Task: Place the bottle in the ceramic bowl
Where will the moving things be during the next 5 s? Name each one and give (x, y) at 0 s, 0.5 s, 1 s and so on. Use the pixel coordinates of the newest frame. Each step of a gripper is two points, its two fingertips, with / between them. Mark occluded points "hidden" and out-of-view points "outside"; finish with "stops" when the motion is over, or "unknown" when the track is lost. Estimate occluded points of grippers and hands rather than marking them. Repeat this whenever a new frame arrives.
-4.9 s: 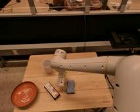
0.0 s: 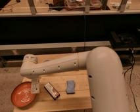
small white-labeled bottle: (35, 86) (34, 86) (33, 85) (30, 86) (28, 86) (26, 87) (24, 90) (22, 91) (20, 93) stops
robot's right gripper: (35, 78)/(31, 78) (34, 78)/(30, 79) (33, 78)/(29, 79) (29, 79)/(26, 79) (26, 79)/(23, 80) (24, 81)/(20, 82) (21, 83)/(18, 84) (19, 85)/(15, 86) (17, 87)/(13, 88) (16, 87)/(10, 90) (23, 84)/(6, 92)

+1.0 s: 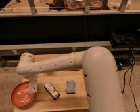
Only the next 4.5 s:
small white-labeled bottle: (33, 85) (30, 86) (28, 86) (26, 87) (24, 90) (22, 91) (20, 93) (20, 93) (20, 93) (22, 92)
robot's right gripper: (33, 78)/(29, 79) (29, 79)/(26, 79) (26, 79)/(23, 80) (24, 81)/(20, 82) (21, 83)/(18, 84) (19, 85)/(15, 86) (17, 87)/(13, 88) (16, 87)/(10, 90) (23, 84)/(6, 92) (25, 83)/(7, 91)

